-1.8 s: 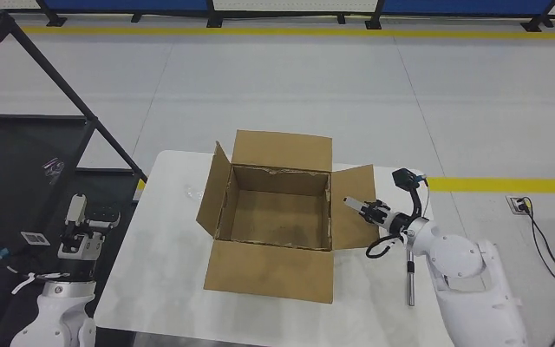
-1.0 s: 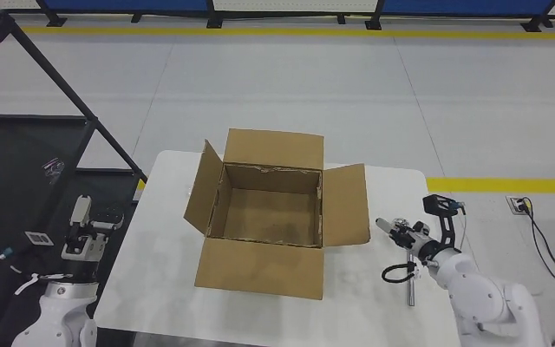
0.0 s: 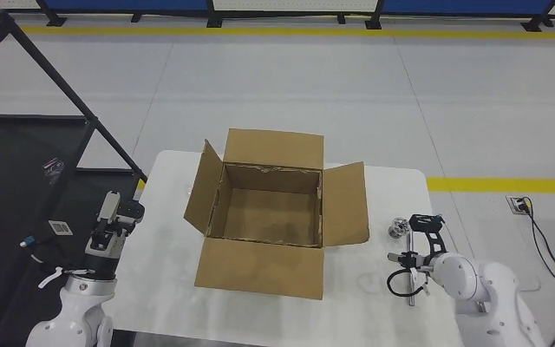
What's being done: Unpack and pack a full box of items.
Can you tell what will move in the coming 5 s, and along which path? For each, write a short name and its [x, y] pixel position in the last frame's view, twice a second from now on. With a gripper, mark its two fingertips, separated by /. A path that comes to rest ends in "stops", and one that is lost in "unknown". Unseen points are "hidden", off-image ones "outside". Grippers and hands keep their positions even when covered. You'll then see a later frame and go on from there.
shiny metal rod: [410, 267] [410, 267] [410, 267] [403, 252] [389, 218] [375, 184] [367, 167] hidden hidden hidden hidden
robot's right gripper: [386, 256]/[435, 261] [392, 262]/[431, 267] [401, 263]/[423, 267] [404, 264]/[416, 265] [424, 242]/[425, 242] [419, 185]/[420, 185] [302, 168]/[304, 168] [265, 198]/[266, 197] [272, 219]/[273, 218] [272, 225]/[276, 220] [266, 224]/[275, 216]

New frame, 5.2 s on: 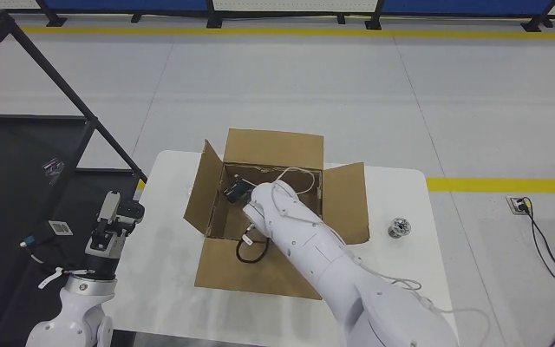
round metal part: [399, 228] [399, 228] hidden hidden [399, 228] [397, 228] [401, 212] hidden hidden hidden hidden
robot's right gripper: [256, 222]/[267, 211] [242, 213]/[257, 200] [231, 222]/[262, 196] [335, 202]/[391, 197] [385, 216]/[433, 232] [382, 221]/[424, 235] [393, 208]/[412, 214] [351, 181]/[373, 183] [276, 197]/[295, 191] [276, 215]/[292, 208] [265, 213]/[298, 199]

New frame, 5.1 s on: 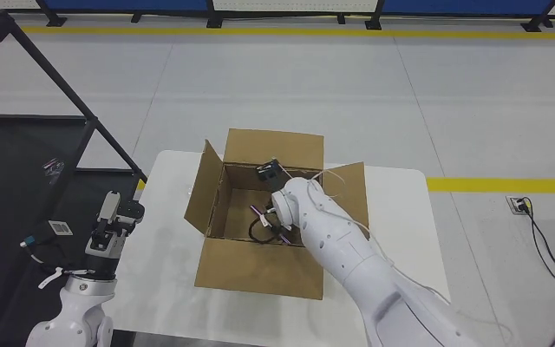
robot's left gripper: [133, 204]/[113, 194] [133, 204]/[113, 194] [148, 205]/[152, 198] [203, 208]/[223, 212] [232, 217]/[258, 223] [236, 220]/[264, 226] [234, 221]/[262, 224] [224, 221]/[248, 215] [224, 223]/[248, 216] [196, 202]/[212, 194] [157, 220]/[153, 199]
robot's right gripper: [261, 210]/[299, 195] [246, 197]/[292, 181] [252, 192]/[296, 180] [304, 200]/[339, 189] [336, 201]/[365, 198] [359, 185]/[378, 197] [315, 209]/[326, 199] [270, 194]/[292, 193] [262, 195]/[286, 197] [267, 192]/[288, 188] [276, 204]/[297, 192]

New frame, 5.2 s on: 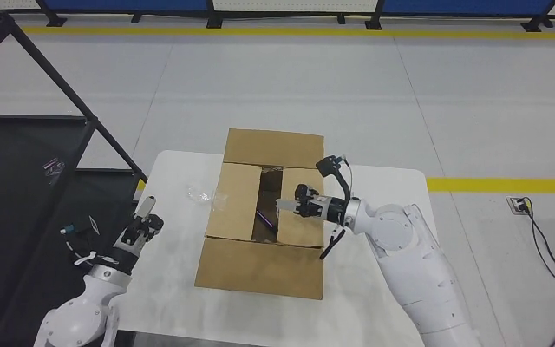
cardboard box: [267, 213] [267, 213] [267, 213] [267, 213] [268, 206] [268, 198] [268, 198] [267, 199] [265, 213] stops
robot's left gripper: [153, 219]/[151, 198] [147, 220]/[182, 211] [147, 247]/[184, 259] [177, 249]/[211, 269] [178, 224]/[208, 237] [184, 206]/[217, 209] [183, 208]/[219, 208] [186, 211]/[221, 212] [189, 211]/[224, 213] [190, 210]/[226, 212] [188, 205]/[226, 204]
robot's right gripper: [276, 204]/[297, 192] [283, 201]/[301, 192] [292, 196]/[305, 189] [313, 177]/[318, 177] [332, 155]/[338, 168] [333, 153]/[339, 171] [323, 142]/[334, 162] [325, 135]/[325, 156] [334, 137]/[323, 154] [310, 147]/[308, 163] [298, 162]/[297, 180]

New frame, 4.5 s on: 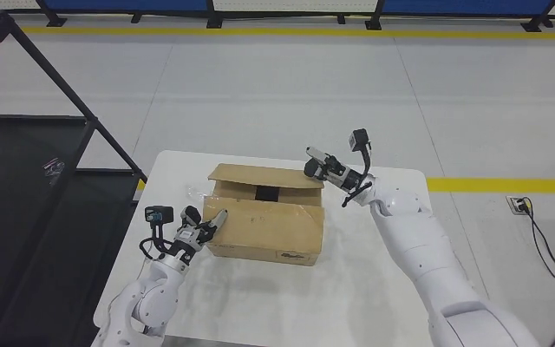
robot's left gripper: [190, 209]/[226, 211] [189, 205]/[227, 204] [187, 204]/[225, 201] [131, 218]/[149, 189] [142, 219]/[175, 199] [172, 204]/[213, 206] [173, 194]/[216, 195] [157, 195]/[199, 184] [150, 199]/[190, 182] [151, 197]/[190, 179] [142, 199]/[180, 178]
robot's right gripper: [309, 148]/[307, 164] [298, 163]/[296, 182] [290, 180]/[291, 198] [287, 189]/[290, 202] stops

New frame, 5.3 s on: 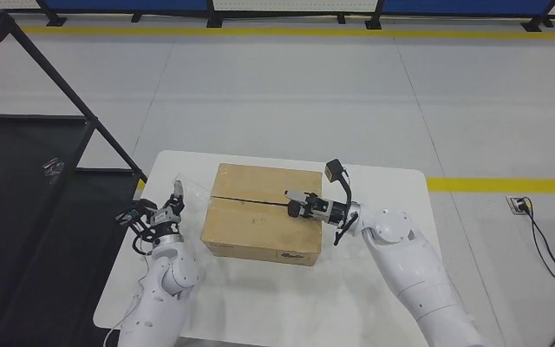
clear tape strip: [192, 187] [196, 200] [196, 200] [192, 195] [187, 190] [186, 183] [185, 176] [171, 171] [168, 180] [178, 197] [186, 211]
robot's left gripper: [141, 203]/[179, 181] [138, 218]/[182, 205] [146, 212]/[191, 209] [161, 197]/[204, 202] [151, 190]/[196, 188] [145, 190]/[188, 177] [152, 184]/[191, 166] [151, 183]/[182, 161] [147, 199]/[177, 174] [143, 218]/[169, 189] [134, 228]/[159, 200]

